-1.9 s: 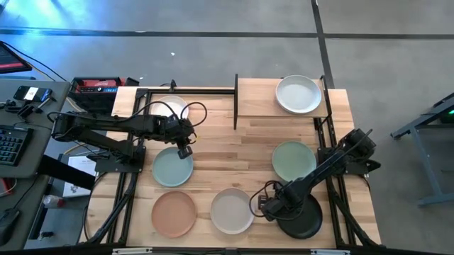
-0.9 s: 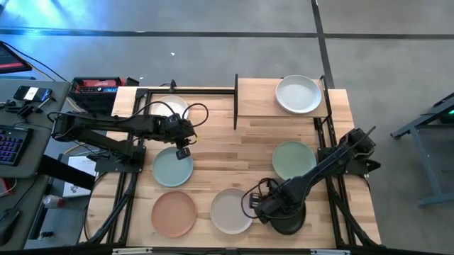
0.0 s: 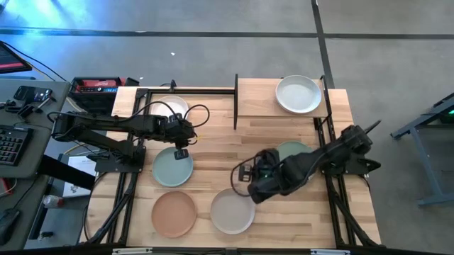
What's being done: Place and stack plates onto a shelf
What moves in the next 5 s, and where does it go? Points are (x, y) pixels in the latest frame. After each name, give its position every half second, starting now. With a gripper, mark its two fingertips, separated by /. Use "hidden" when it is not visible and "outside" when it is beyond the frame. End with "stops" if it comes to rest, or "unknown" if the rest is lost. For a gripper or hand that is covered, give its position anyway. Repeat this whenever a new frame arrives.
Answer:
black plate: (273, 171) (283, 131) (292, 98) (298, 81) (299, 86) (301, 91) stops
robot's left gripper: (190, 135)/(190, 140) (190, 133)/(191, 137) (188, 126)/(190, 129) (187, 121)/(190, 124) (186, 117)/(190, 120) (186, 114)/(189, 117) (186, 114)/(189, 117) (186, 115)/(190, 118) (191, 127)/(194, 129) (194, 135)/(196, 138) (195, 143)/(197, 146)
robot's right gripper: (252, 170)/(252, 170) (264, 127)/(264, 127) (277, 99)/(277, 99) (283, 88)/(283, 88) (292, 100)/(292, 100) (294, 106)/(294, 106) (291, 106)/(293, 103) (292, 111)/(295, 106) (284, 120)/(288, 116) (281, 132)/(285, 129) (276, 146)/(281, 143)

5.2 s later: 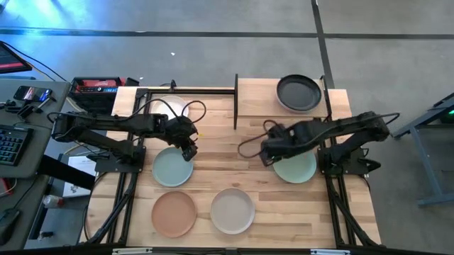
green plate: (294, 161) (294, 161) (294, 161) (295, 161) (296, 163) (289, 163) (277, 152) (287, 123) (297, 95) (300, 89) (300, 90)
robot's left gripper: (195, 145)/(197, 148) (195, 149)/(197, 152) (195, 149)/(197, 152) (195, 148)/(197, 152) (195, 146)/(197, 150) (195, 146)/(197, 150) (195, 146)/(197, 150) (195, 145)/(197, 148) (195, 141)/(197, 144) (194, 135)/(197, 137) (192, 128)/(195, 131)
robot's right gripper: (274, 153)/(279, 150) (270, 169)/(275, 165) (274, 174)/(279, 171) (277, 175)/(281, 172) (282, 177)/(283, 176) (273, 176)/(273, 176) (263, 161)/(263, 161) (268, 123)/(268, 123) (290, 103)/(290, 103) stops

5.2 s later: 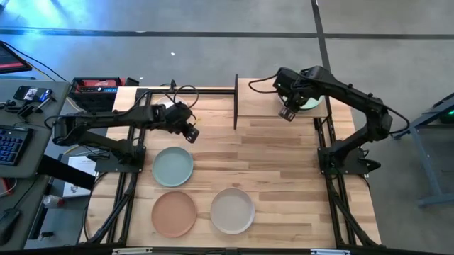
white plate: (170, 112) (170, 112) (170, 112) (169, 112) (169, 113) (175, 111) (193, 98) (207, 96) (214, 110) (220, 120) (221, 118)
robot's left gripper: (192, 127)/(195, 129) (185, 114)/(189, 116) (181, 119)/(184, 121) (180, 123)/(183, 125) (182, 127)/(182, 127) (185, 127)/(185, 127) (194, 110)/(194, 110) (197, 122)/(197, 122) (201, 136)/(201, 136) (206, 136)/(206, 136) (209, 134)/(209, 134)
robot's right gripper: (291, 105)/(294, 101) (285, 94)/(288, 89) (283, 93)/(287, 89) (283, 94)/(286, 90) (281, 93)/(285, 89) (280, 93)/(284, 90) (275, 94)/(280, 92) (256, 100)/(261, 99) (242, 113)/(247, 112) (240, 115)/(245, 114) (241, 117)/(243, 116)

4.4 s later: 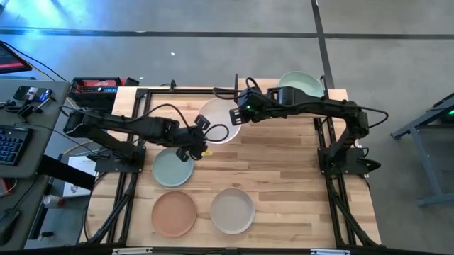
white plate: (220, 120) (221, 118) (222, 119) (231, 114) (244, 100) (260, 89) (260, 96) (257, 97) stops
robot's left gripper: (206, 138)/(206, 138) (209, 134)/(209, 134) (211, 135)/(210, 136) (213, 135)/(212, 140) (215, 124)/(215, 129) (211, 113)/(213, 118) (209, 106)/(211, 111) stops
robot's right gripper: (240, 115)/(245, 114) (240, 117)/(244, 116) (243, 115)/(243, 115) (249, 108)/(249, 108) (262, 92)/(262, 92) (276, 79)/(276, 79) (274, 84)/(274, 84) (271, 85)/(271, 85) (270, 80)/(271, 79) (267, 97)/(269, 96) (274, 98)/(276, 97)

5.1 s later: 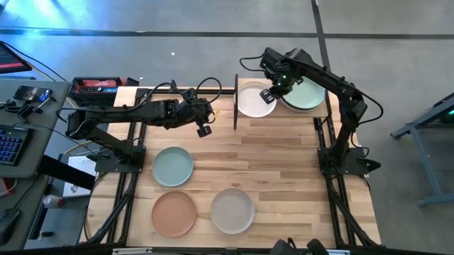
robot's left gripper: (209, 106)/(211, 111) (209, 106)/(211, 111) (209, 106)/(211, 111) (209, 106)/(211, 111) (209, 106)/(211, 111) (209, 106)/(211, 111) (208, 107)/(211, 112) (192, 130)/(195, 134) (184, 154)/(188, 157) (184, 169)/(187, 172) (183, 178)/(186, 181)
robot's right gripper: (276, 98)/(278, 96) (273, 98)/(275, 96) (268, 104)/(270, 103) (268, 107)/(270, 105) (271, 104)/(273, 103) (274, 101)/(276, 100) (271, 99)/(273, 98) (264, 112)/(265, 110) (258, 128)/(260, 126) (256, 139)/(258, 137) (256, 145)/(258, 143)

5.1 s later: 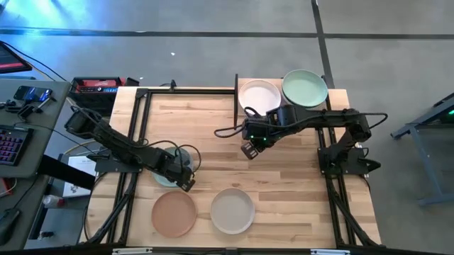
blue plate: (172, 166) (176, 165) (185, 159) (197, 146) (212, 130) (213, 121) (217, 117) (220, 118) (223, 120) (230, 114) (238, 104)
robot's left gripper: (183, 179)/(186, 182) (182, 180)/(185, 183) (188, 183)/(188, 183) (193, 164)/(193, 165) (201, 149)/(201, 149) (201, 139)/(201, 139) (206, 133)/(206, 133) (207, 133)/(206, 134) (208, 135)/(206, 139) (208, 132)/(208, 138) (210, 123)/(211, 129)
robot's right gripper: (256, 145)/(258, 143) (254, 145)/(256, 144) (253, 143)/(255, 142) (245, 128)/(247, 127) (239, 112)/(241, 110) (236, 106)/(240, 102) (234, 107)/(238, 104) (237, 106)/(237, 106) (240, 108)/(240, 108) (248, 102)/(248, 102) (262, 85)/(262, 85)

